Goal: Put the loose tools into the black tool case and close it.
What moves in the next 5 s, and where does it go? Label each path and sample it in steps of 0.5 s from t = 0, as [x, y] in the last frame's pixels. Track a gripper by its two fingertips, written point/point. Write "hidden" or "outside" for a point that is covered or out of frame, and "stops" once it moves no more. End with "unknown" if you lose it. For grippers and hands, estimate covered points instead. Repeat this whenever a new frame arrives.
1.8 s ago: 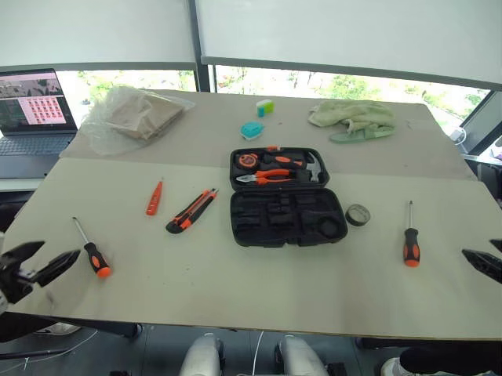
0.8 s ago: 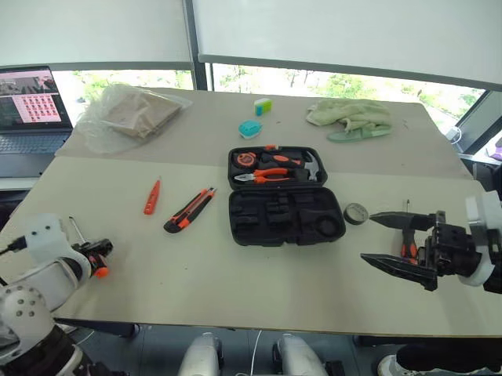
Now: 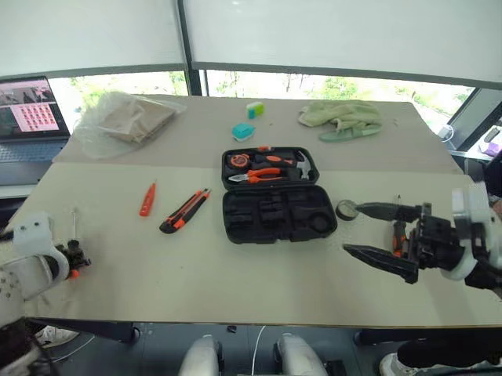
orange and black screwdriver: [74, 247] [182, 179] [284, 190] [280, 188] stops
orange and black screwdriver: [399, 230] [416, 235] [418, 234] [418, 233] [419, 233] [418, 233] [418, 233] [419, 233] [417, 233] [414, 232] [414, 232]
orange voltage tester pen: [148, 199] hidden hidden [162, 185] [163, 186] hidden [163, 186] [165, 187] [166, 188] [166, 188] hidden
orange and black utility knife: [184, 211] [197, 206] [198, 204] hidden hidden [201, 201] hidden hidden hidden hidden [198, 203]
roll of black tape: [347, 210] [363, 212] [365, 211] [364, 211] [364, 210] [364, 210] [365, 210] [365, 210] [364, 211] stops
black tool case: [277, 196] [291, 193] [293, 192] [293, 192] [292, 191] [290, 189] stops
left gripper: [71, 246]/[80, 249] [174, 181]/[176, 188] [271, 186]/[267, 194] [270, 185]/[267, 193] [267, 185]/[265, 193] [266, 185]/[265, 193] [271, 186]/[271, 190] [273, 186]/[272, 191] [275, 187]/[274, 192] [274, 180]/[274, 187] [259, 168]/[256, 188]
right gripper: [355, 208]/[342, 246] [360, 188]/[338, 218] [379, 184]/[349, 207] [396, 184]/[362, 204] [396, 189]/[363, 209] [395, 194]/[362, 214] [395, 196]/[362, 215] [394, 197]/[362, 215] [393, 199]/[360, 216] [391, 201]/[358, 217] [436, 228]/[405, 246]

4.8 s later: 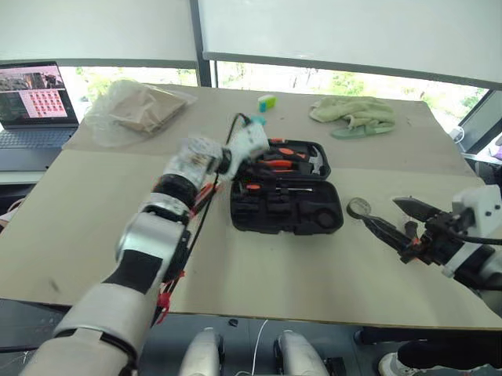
orange and black screwdriver: [412, 230] [417, 234] [415, 232] [417, 231] [397, 201] [347, 170] [308, 189] [298, 193] [298, 193] [295, 195] [291, 196]
orange voltage tester pen: hidden [166, 190] hidden hidden [157, 193] [155, 193] [153, 192] stops
left gripper: [273, 168]/[272, 179] [238, 168]/[231, 201] [244, 185]/[233, 225] [244, 183]/[234, 224] [237, 180]/[229, 218] [225, 182]/[219, 217] [224, 179]/[220, 214] stops
right gripper: [392, 200]/[361, 216] [500, 270]/[471, 291] [456, 255]/[422, 257] [433, 246]/[408, 244] [412, 213]/[397, 217] [366, 173]/[357, 185] [322, 183]/[323, 196] [310, 187]/[314, 199] [308, 185]/[309, 198] [298, 183]/[297, 195] [291, 183]/[288, 193]

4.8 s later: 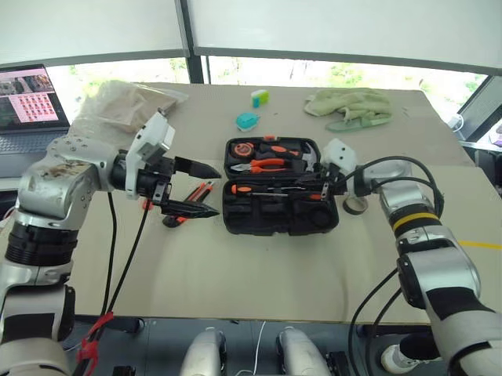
orange and black screwdriver: [266, 190] [265, 190] [265, 190] [265, 190] [264, 190] [268, 189] [272, 189] [271, 188] [271, 187] [273, 187] [276, 187]
orange voltage tester pen: [151, 193] [149, 193] [150, 193] [150, 193] [149, 193] [154, 192] [159, 189] [157, 188] [155, 188] [157, 187] [203, 173]
orange and black utility knife: [188, 205] [187, 206] [187, 206] [187, 206] [186, 206] [190, 204] [195, 203] [193, 202] [192, 201] [194, 201] [197, 200]
roll of black tape: [355, 204] [354, 204] [354, 204] [354, 204] [353, 204] [356, 206] [360, 207] [361, 207] [360, 206] [362, 207] [366, 207]
left gripper: [223, 176]/[220, 212] [223, 177]/[222, 212] [224, 175]/[223, 211] [224, 174]/[223, 209] [224, 178]/[223, 212] [166, 203]/[179, 230] [113, 219]/[139, 235] [138, 184]/[159, 197] [153, 176]/[169, 189] [151, 184]/[165, 191] [195, 170]/[200, 178]
right gripper: [293, 182]/[290, 193] [288, 186]/[286, 193] [286, 187]/[285, 193] [287, 187]/[285, 193] [282, 187]/[282, 193] [296, 183]/[291, 204] [311, 179]/[301, 215] [310, 181]/[295, 214] [309, 184]/[290, 216] [312, 187]/[292, 220] [330, 209]/[310, 239]

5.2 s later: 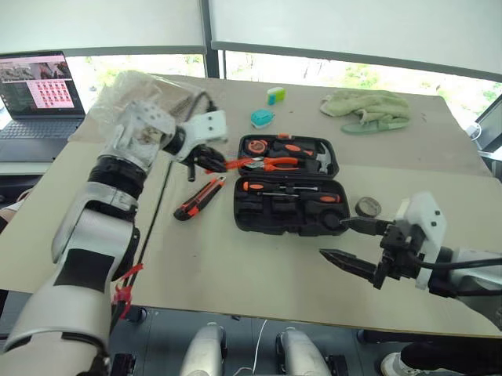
orange voltage tester pen: [234, 164] [258, 181] [262, 194] [264, 201] stops
left gripper: [224, 160]/[225, 169] [246, 177]/[245, 187] [251, 189]/[251, 200] [255, 197]/[254, 208] [257, 156]/[260, 183] [262, 195]/[261, 201] [267, 195]/[266, 199] [263, 196]/[262, 201] [254, 194]/[253, 199] [259, 191]/[258, 195] [275, 190]/[273, 194]
right gripper: [340, 222]/[319, 251] [343, 218]/[320, 246] [345, 212]/[320, 240] [347, 207]/[321, 233] [345, 208]/[319, 235] [349, 205]/[322, 230] [348, 205]/[322, 229] [348, 205]/[322, 228] stops

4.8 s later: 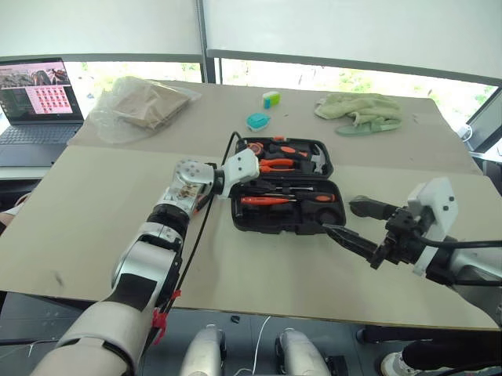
orange and black utility knife: [197, 201] hidden hidden [195, 202] hidden [191, 202] [192, 201] [193, 201] [197, 200] [222, 175] [262, 194]
left gripper: [276, 186]/[275, 191] [273, 195]/[271, 200] [265, 204]/[264, 209] [264, 203]/[264, 208] [268, 197]/[267, 201] [247, 173]/[249, 185] [221, 181]/[229, 195] [195, 189]/[209, 206] [189, 194]/[204, 208] [213, 172]/[224, 185] [250, 190]/[255, 203]
right gripper: [349, 204]/[322, 225] [349, 203]/[322, 224] [349, 204]/[322, 226] [347, 205]/[321, 226] [347, 204]/[318, 226] [346, 196]/[318, 219] [336, 198]/[312, 224] [326, 200]/[306, 229] [321, 201]/[301, 231] [326, 203]/[305, 232] [334, 206]/[312, 233]

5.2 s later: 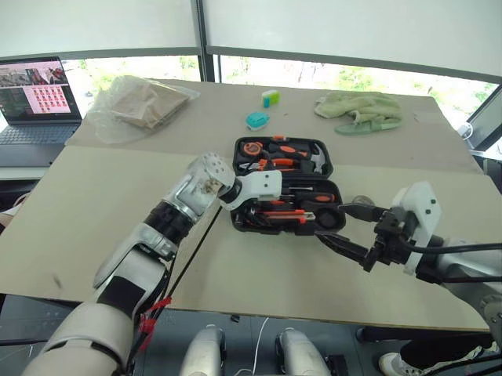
roll of black tape: [362, 207] [363, 207] [363, 207] [362, 207] [366, 208] [365, 208] [362, 207] [358, 205] [362, 206] [362, 206] [339, 210]
left gripper: [264, 212]/[268, 225] [265, 209]/[279, 231] [267, 214]/[270, 221] [264, 213]/[265, 219] [277, 214]/[279, 219] [292, 213]/[294, 218] [285, 206]/[285, 217] [256, 168]/[249, 204] [260, 173]/[254, 211] [260, 167]/[258, 207] [263, 170]/[261, 212]
right gripper: [337, 207]/[315, 233] [340, 206]/[315, 231] [341, 206]/[316, 232] [341, 206]/[316, 231] [340, 209]/[315, 234] [340, 209]/[314, 234] [348, 208]/[322, 231] [391, 200]/[366, 222] [366, 196]/[346, 217] [360, 199]/[353, 210] [336, 202]/[330, 218]

